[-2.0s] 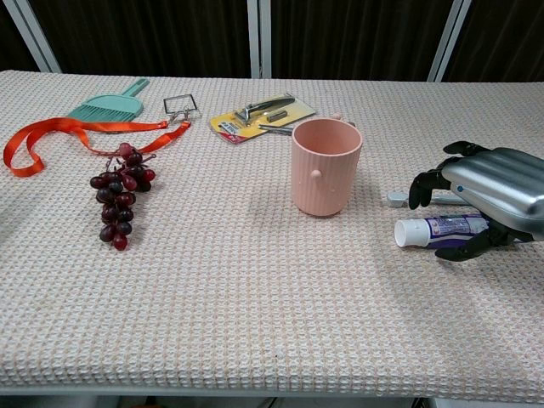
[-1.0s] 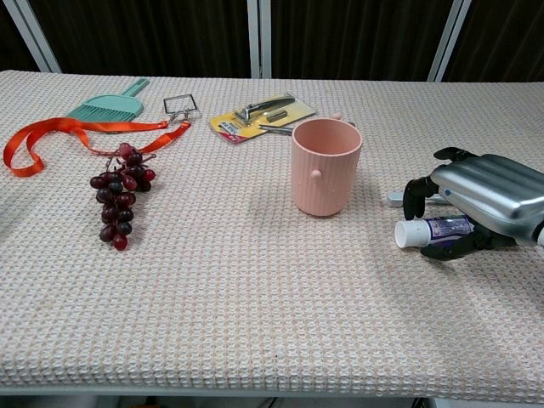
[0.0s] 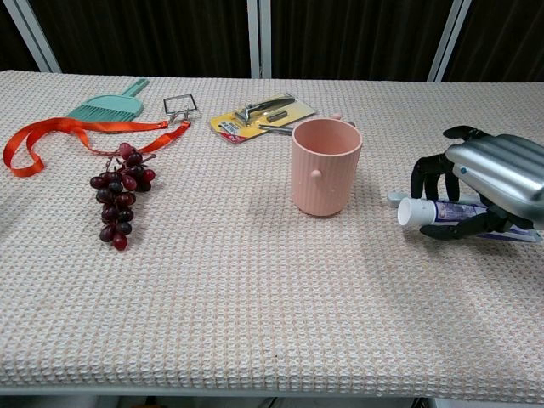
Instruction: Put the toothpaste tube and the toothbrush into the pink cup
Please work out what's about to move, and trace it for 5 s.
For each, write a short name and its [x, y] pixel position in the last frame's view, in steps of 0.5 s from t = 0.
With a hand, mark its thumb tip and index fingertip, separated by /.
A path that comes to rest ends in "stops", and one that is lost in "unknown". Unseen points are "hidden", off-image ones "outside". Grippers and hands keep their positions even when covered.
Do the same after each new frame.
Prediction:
purple toothpaste tube with white cap: [466, 219] [462, 132] [368, 47] [324, 59] [315, 104] [314, 129] [309, 143] [312, 149] stops
right robot hand: [421, 229]/[416, 198] [432, 128]/[434, 86] [362, 1]/[372, 0] [312, 8]/[326, 0] [300, 68]/[312, 44] [297, 103]/[306, 76] [298, 115]/[301, 86] [318, 99]/[316, 53] [409, 99]/[408, 54] [462, 194]/[458, 166] [441, 206]/[440, 184]

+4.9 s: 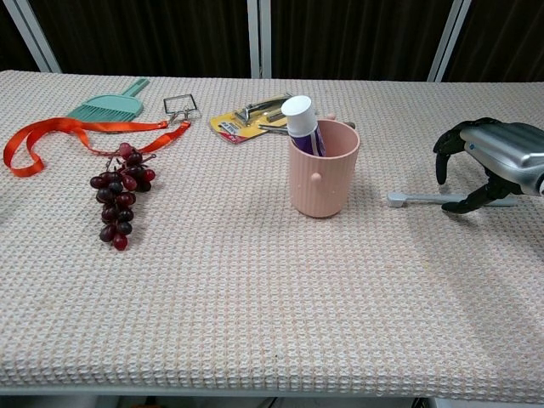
pale blue toothbrush: [452, 200] [452, 199] [451, 197] [456, 196] [460, 191] [461, 188] [461, 186] [462, 184] [488, 128] [472, 57] [407, 38]
right robot hand: [443, 207]/[441, 183] [434, 205]/[437, 190] [433, 204]/[439, 193] [434, 200]/[441, 190] [437, 193]/[445, 182] [438, 189]/[447, 180] [437, 187]/[446, 179] [437, 184]/[447, 176] [467, 132]/[480, 123] [443, 52]/[460, 42] [378, 24]/[394, 16]

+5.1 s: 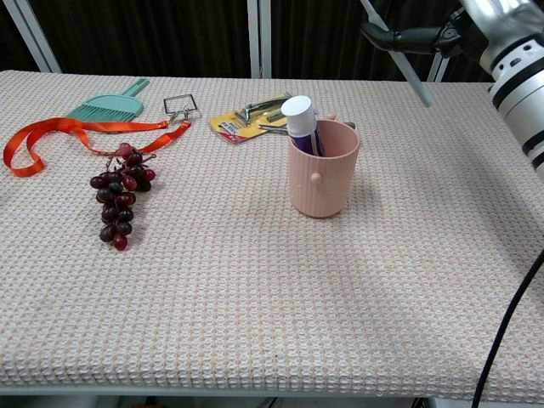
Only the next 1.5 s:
pale blue toothbrush: [389, 41] [333, 41] [329, 58] [317, 112]
right robot hand: [361, 26]/[377, 19] [309, 14]/[326, 14] [312, 40]/[326, 36] [316, 72]/[355, 19]

